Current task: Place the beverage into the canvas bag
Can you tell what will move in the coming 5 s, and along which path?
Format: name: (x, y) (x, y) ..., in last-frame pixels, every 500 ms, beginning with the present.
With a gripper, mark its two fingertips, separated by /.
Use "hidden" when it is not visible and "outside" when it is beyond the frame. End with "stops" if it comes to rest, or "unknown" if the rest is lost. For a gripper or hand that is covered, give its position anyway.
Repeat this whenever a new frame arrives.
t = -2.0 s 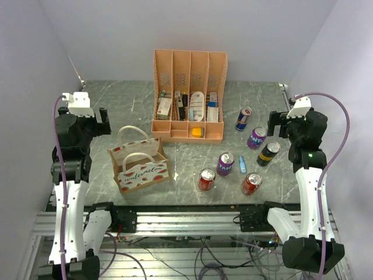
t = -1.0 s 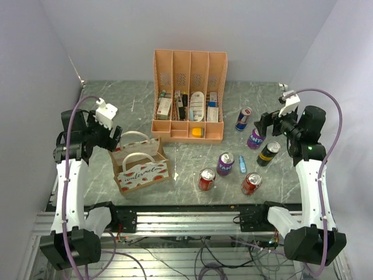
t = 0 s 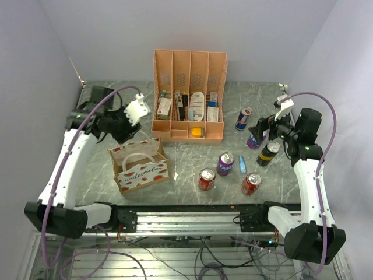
watermelon canvas bag: (140, 163) (148, 162) (156, 161) (158, 160) (158, 160) (162, 159) (174, 160) stops
red cola can: (206, 179) (206, 179) (206, 179) (206, 179) (205, 178) (191, 149) (182, 140) (174, 149) (165, 156) (162, 156) (161, 157)
robot's left gripper: (129, 127)/(134, 137) (169, 139)/(169, 139) (179, 129)/(182, 137) (139, 119)/(152, 134) (114, 141)/(126, 151) (130, 149)/(137, 155) (147, 153)/(152, 157) (147, 147)/(154, 153) (150, 146)/(154, 150) (142, 142)/(150, 147) (145, 141)/(153, 145)
robot's right gripper: (250, 128)/(268, 119) (241, 134)/(256, 121) (214, 169)/(217, 149) (209, 189)/(208, 169) (204, 185)/(203, 171) (190, 153)/(191, 137) (183, 145)/(183, 128) (176, 157)/(175, 141) (166, 160)/(165, 145) (162, 159)/(164, 144) (161, 163)/(164, 149)

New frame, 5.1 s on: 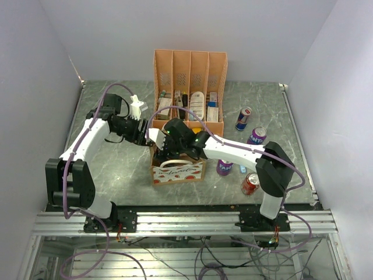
robot's left gripper: (145, 141)/(153, 145) (146, 141)/(153, 145) (143, 140)/(150, 144) (140, 135)/(147, 140) (138, 133)/(146, 140) (135, 125)/(144, 133) (125, 119)/(138, 128) (121, 120)/(136, 130) (122, 121)/(137, 130) stops
robot's right gripper: (161, 163)/(164, 150) (157, 162)/(160, 149) (156, 163)/(159, 149) (153, 162)/(157, 144) (152, 154)/(156, 136) (157, 145)/(162, 124) (221, 108)/(237, 94) (253, 115)/(271, 108) (267, 144)/(284, 137) (265, 150)/(277, 146) (266, 150)/(277, 147)

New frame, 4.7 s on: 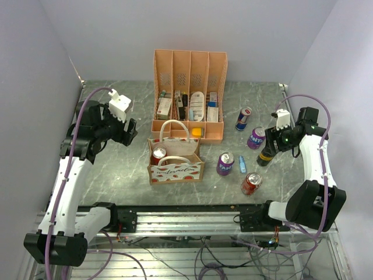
black and yellow can: (268, 154) (269, 152) (270, 135) (229, 124) (191, 141) (182, 151) (175, 160) (169, 162) (166, 163) stops
robot's left gripper: (123, 122)/(138, 132) (124, 122)/(138, 132) (124, 124)/(137, 134) (128, 127)/(140, 138) (133, 134)/(143, 145) (137, 139)/(146, 151) (138, 141)/(147, 152) (138, 142)/(147, 154) (137, 143)/(146, 154) (137, 143)/(146, 155) (133, 142)/(143, 154)
robot's right gripper: (265, 150)/(278, 146) (266, 151)/(277, 147) (269, 133)/(280, 128) (232, 123)/(239, 113) (194, 141)/(196, 127) (178, 154)/(178, 141) (177, 163)/(176, 151) (166, 166)/(166, 153) (164, 168)/(165, 156) (161, 171)/(161, 159) (161, 171)/(160, 159)

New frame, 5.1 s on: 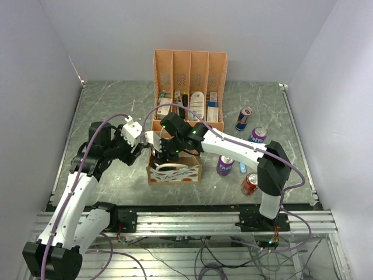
robot's left gripper: (131, 141)/(141, 153) (129, 141)/(140, 152) (128, 141)/(140, 152) (128, 141)/(140, 152) (128, 141)/(140, 152) (128, 140)/(140, 151) (129, 138)/(140, 149) (129, 136)/(140, 146) (125, 130)/(139, 140) (123, 122)/(138, 133) (123, 124)/(139, 136)
robot's right gripper: (160, 170)/(159, 158) (159, 170)/(159, 158) (159, 170)/(160, 156) (159, 170)/(160, 154) (160, 170)/(160, 154) (160, 170)/(160, 154) (157, 169)/(158, 151) (157, 165)/(158, 148) (160, 150)/(163, 133) (204, 127)/(213, 112) (230, 144)/(240, 130)

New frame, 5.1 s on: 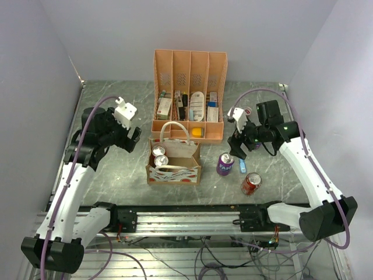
purple Fanta can: (225, 164) (225, 164) (225, 164) (225, 164) (225, 165) (223, 161) (210, 153) (190, 149) (181, 153) (179, 158) (176, 163)
robot's left gripper: (123, 125)/(140, 138) (124, 129)/(140, 142) (125, 131)/(141, 143) (128, 135)/(142, 147) (129, 134)/(143, 147) (128, 134)/(142, 146) (128, 134)/(142, 146) (128, 134)/(141, 146) (128, 135)/(141, 146) (127, 135)/(141, 146) (124, 134)/(140, 146)
robot's right gripper: (230, 153)/(239, 137) (226, 170)/(232, 152) (224, 167)/(232, 149) (223, 168)/(230, 151) (223, 166)/(228, 153) (223, 165)/(227, 153) (213, 146)/(217, 131) (191, 149)/(191, 133) (183, 156)/(182, 141) (179, 162)/(178, 149) (178, 169)/(176, 155)

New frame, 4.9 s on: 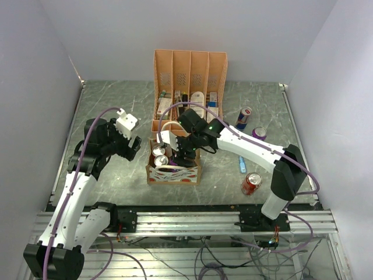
robot's right gripper: (178, 167)/(176, 154) (176, 171)/(175, 157) (175, 172)/(174, 159) (176, 172)/(174, 159) (175, 172)/(173, 154) (172, 165)/(171, 148) (180, 148)/(181, 128) (240, 112)/(257, 99) (248, 111)/(268, 103) (241, 117)/(258, 111) (240, 116)/(252, 111)

